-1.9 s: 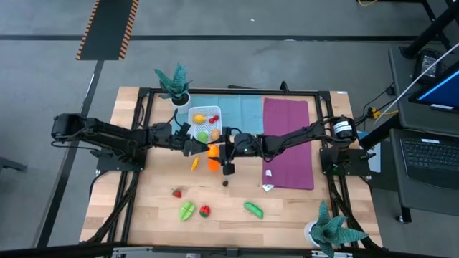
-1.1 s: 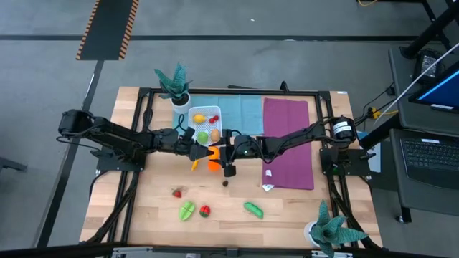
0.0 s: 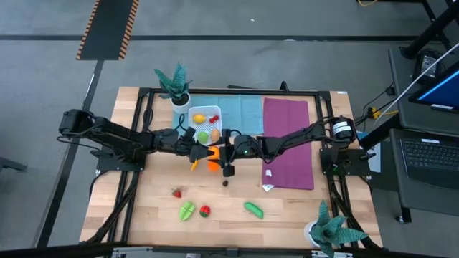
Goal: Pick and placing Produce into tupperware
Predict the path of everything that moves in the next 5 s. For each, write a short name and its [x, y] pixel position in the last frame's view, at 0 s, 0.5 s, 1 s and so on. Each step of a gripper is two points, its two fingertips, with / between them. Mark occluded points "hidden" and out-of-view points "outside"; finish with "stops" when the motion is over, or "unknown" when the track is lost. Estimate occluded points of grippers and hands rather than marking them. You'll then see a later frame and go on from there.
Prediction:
orange fruit: [213, 153] [213, 153] [214, 149] [211, 144] [204, 138] [196, 129] [196, 125] [200, 123] [202, 123] stops
robot's left gripper: [214, 151]/[215, 153] [214, 150]/[215, 153] [214, 147]/[214, 151] [212, 141]/[211, 146] [204, 134]/[203, 141] [195, 125]/[196, 132] [194, 120]/[197, 127] [199, 121]/[202, 128] [200, 119]/[203, 125] [203, 121]/[206, 127] [204, 120]/[207, 127]
robot's right gripper: [209, 158]/[208, 145] [207, 159]/[207, 146] [211, 156]/[211, 143] [214, 152]/[215, 139] [224, 147]/[227, 134] [231, 144]/[233, 132] stops

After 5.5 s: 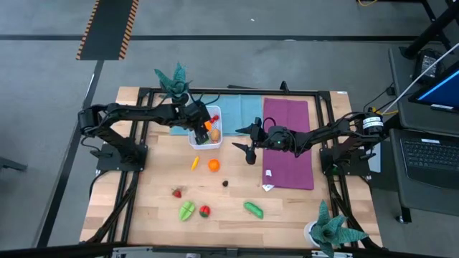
robot's left gripper: [205, 124]/[208, 130] [204, 122]/[208, 130] [203, 117]/[208, 126] [198, 131]/[199, 142] [192, 146]/[190, 159] [188, 157]/[186, 170] [194, 165]/[192, 178] stops
robot's right gripper: [232, 143]/[236, 131] [232, 143]/[236, 131] [232, 143]/[236, 131] [232, 145]/[235, 133] [232, 151]/[234, 138] [241, 163]/[242, 149] [258, 187]/[259, 174] [264, 205]/[266, 191] [257, 220]/[262, 207] stops

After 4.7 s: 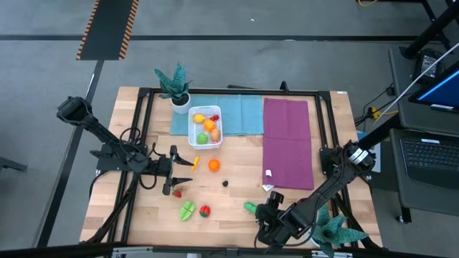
green toy cucumber: [254, 209] [254, 209] [254, 209] [254, 209] [252, 209] [249, 203] [241, 185] [235, 177] [231, 167] [227, 156] [220, 149]
robot's left gripper: [195, 166]/[193, 179] [195, 166]/[193, 179] [195, 166]/[193, 179] [195, 166]/[193, 179] [195, 166]/[193, 179] [195, 166]/[193, 179] [194, 165]/[192, 179] [193, 163]/[191, 177] [193, 163]/[191, 177] [196, 152]/[196, 165] [199, 143]/[200, 155]
robot's right gripper: [257, 222]/[261, 208] [255, 217]/[261, 204] [255, 217]/[260, 205] [255, 216]/[260, 207] [256, 215]/[259, 209] [252, 207]/[255, 202] [244, 187]/[246, 181] [236, 180]/[238, 175] [230, 171]/[230, 165] [227, 162]/[227, 156] [219, 154]/[219, 148]

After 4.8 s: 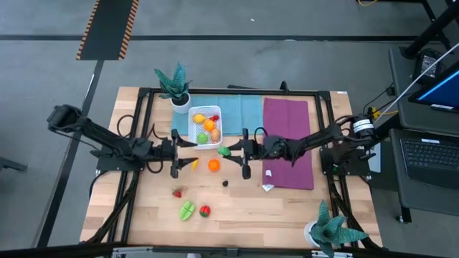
green toy cucumber: [224, 151] [214, 145] [213, 146] [213, 147] [213, 147] [213, 146] [210, 143] [204, 139] [198, 135] [196, 133] [197, 131]
robot's left gripper: [198, 145]/[198, 158] [202, 141]/[202, 153] [217, 141]/[218, 153] [217, 141]/[218, 152] [218, 143]/[218, 149] [218, 144]/[218, 149] [217, 139]/[218, 145] [210, 134]/[211, 140] [202, 131]/[203, 136] [199, 129]/[201, 133] [202, 128]/[203, 132]
robot's right gripper: [223, 157]/[223, 150] [213, 151]/[213, 145] [212, 151]/[212, 145] [213, 152]/[213, 146] [213, 152]/[213, 146] [213, 155]/[213, 146] [214, 158]/[213, 144] [218, 154]/[219, 141] [226, 153]/[227, 139] [238, 153]/[238, 139] [238, 153]/[239, 139]

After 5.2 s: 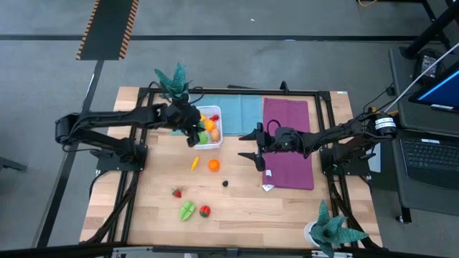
green toy cucumber: [199, 130] [200, 131] [202, 133] [204, 136] [205, 138] stops
robot's left gripper: [203, 125]/[204, 129] [204, 126]/[205, 131] [205, 129]/[205, 133] [207, 134]/[208, 138] [207, 134]/[207, 140] [208, 133]/[208, 141] [197, 130]/[197, 140] [186, 148]/[185, 158] [179, 168]/[179, 178] [177, 182]/[177, 192] [178, 183]/[178, 194]

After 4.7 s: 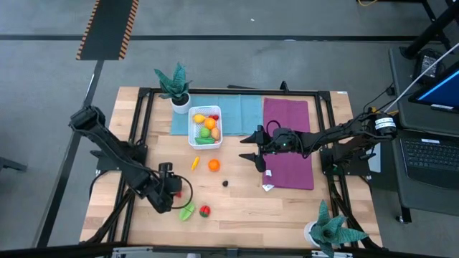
red strawberry: [177, 193] [177, 193] hidden hidden hidden hidden hidden [183, 172] [186, 160] [188, 145] [189, 138]
robot's left gripper: [177, 183]/[177, 193] [178, 184]/[178, 194] [180, 187]/[178, 198] [178, 188]/[176, 197] [179, 189]/[177, 197] [178, 190]/[177, 196] [180, 181]/[180, 186] [188, 170]/[187, 176] [191, 162]/[190, 168] [191, 142]/[193, 147] [191, 134]/[193, 139]

